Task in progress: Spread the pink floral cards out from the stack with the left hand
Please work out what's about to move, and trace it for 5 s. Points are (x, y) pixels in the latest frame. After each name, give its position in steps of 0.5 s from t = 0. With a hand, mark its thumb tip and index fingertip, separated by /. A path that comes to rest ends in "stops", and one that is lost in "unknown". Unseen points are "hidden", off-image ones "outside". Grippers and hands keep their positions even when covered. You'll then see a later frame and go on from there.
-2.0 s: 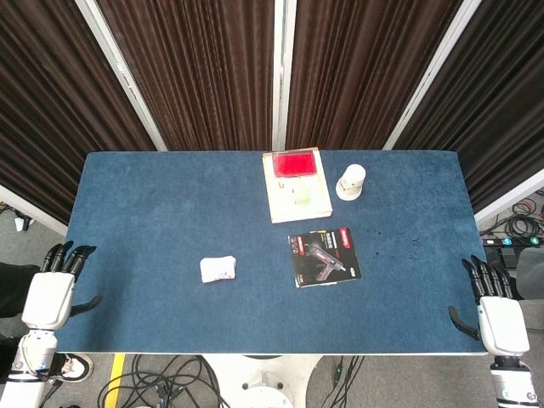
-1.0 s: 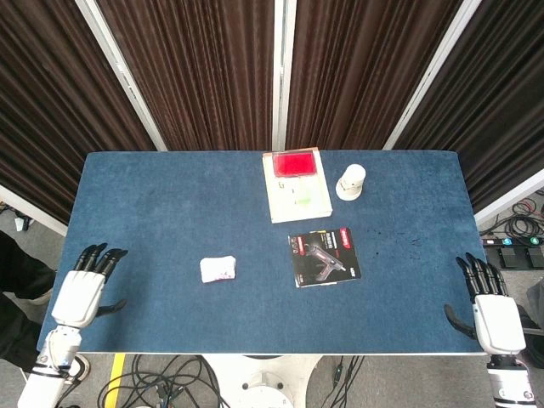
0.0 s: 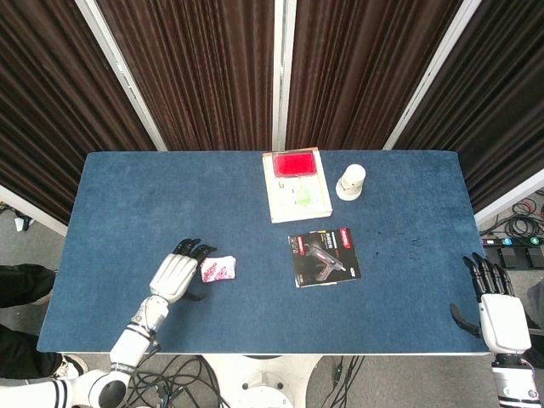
left robot hand: (205, 296)/(217, 249) (213, 291)/(224, 247) (213, 285)/(222, 248) (213, 282)/(221, 251) stops

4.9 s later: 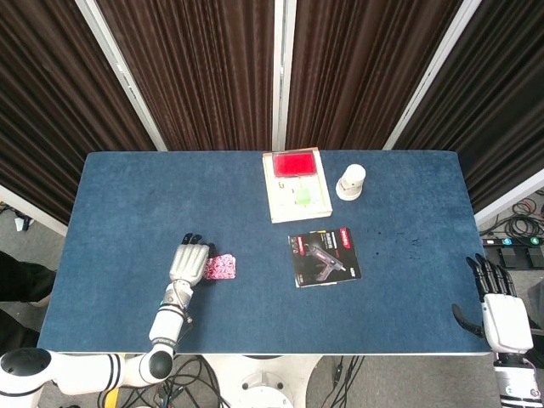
pink floral card packet: (218, 267) (219, 265) (219, 264) (219, 265) (218, 265) (213, 260) (188, 242) (172, 237) (172, 240) stops
left robot hand: (212, 280)/(214, 255) (213, 280)/(215, 254) (213, 279)/(215, 253) (214, 280)/(214, 255) (214, 280)/(213, 255) (209, 275)/(207, 249) (186, 257)/(182, 232) (169, 253)/(166, 228) (170, 255)/(166, 230) (171, 256)/(168, 222) (189, 271)/(192, 232)

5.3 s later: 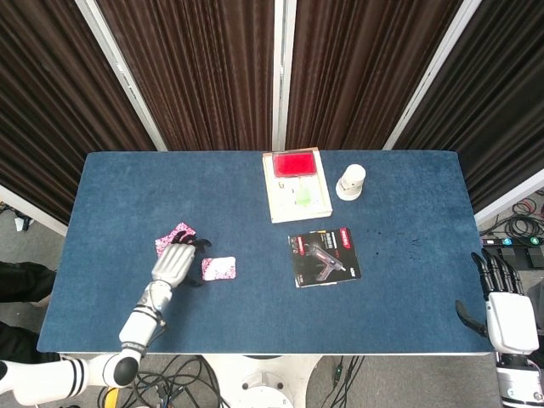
pink floral card packet: (218, 269) (218, 269) (218, 269) (218, 269) (218, 268) (218, 267) (218, 265) (218, 260) (220, 250) (226, 236) (230, 233)
left robot hand: (202, 284)/(211, 246) (222, 287)/(227, 251) (220, 282)/(222, 251) (219, 282)/(221, 255) (219, 281)/(219, 255) (218, 280)/(217, 255) (218, 279)/(217, 254) (218, 274)/(216, 250) (221, 263)/(219, 239) (227, 250)/(225, 226) (230, 246)/(228, 220)
right robot hand: (457, 301)/(472, 252) (459, 301)/(474, 253) (460, 301)/(475, 253) (460, 302)/(475, 254) (460, 302)/(476, 254) (460, 302)/(475, 254) (460, 302)/(474, 254) (459, 302)/(474, 254) (461, 302)/(476, 254) (465, 302)/(481, 255) (466, 302)/(483, 255)

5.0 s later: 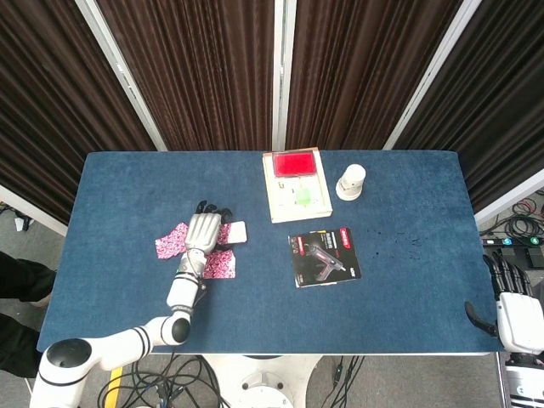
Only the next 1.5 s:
left robot hand: (230, 247)/(228, 221) (226, 244)/(225, 207) (173, 255)/(174, 215) (123, 284)/(121, 244)
right robot hand: (467, 302)/(484, 255) (464, 303)/(480, 255) (460, 302)/(475, 256) (457, 303)/(471, 257)

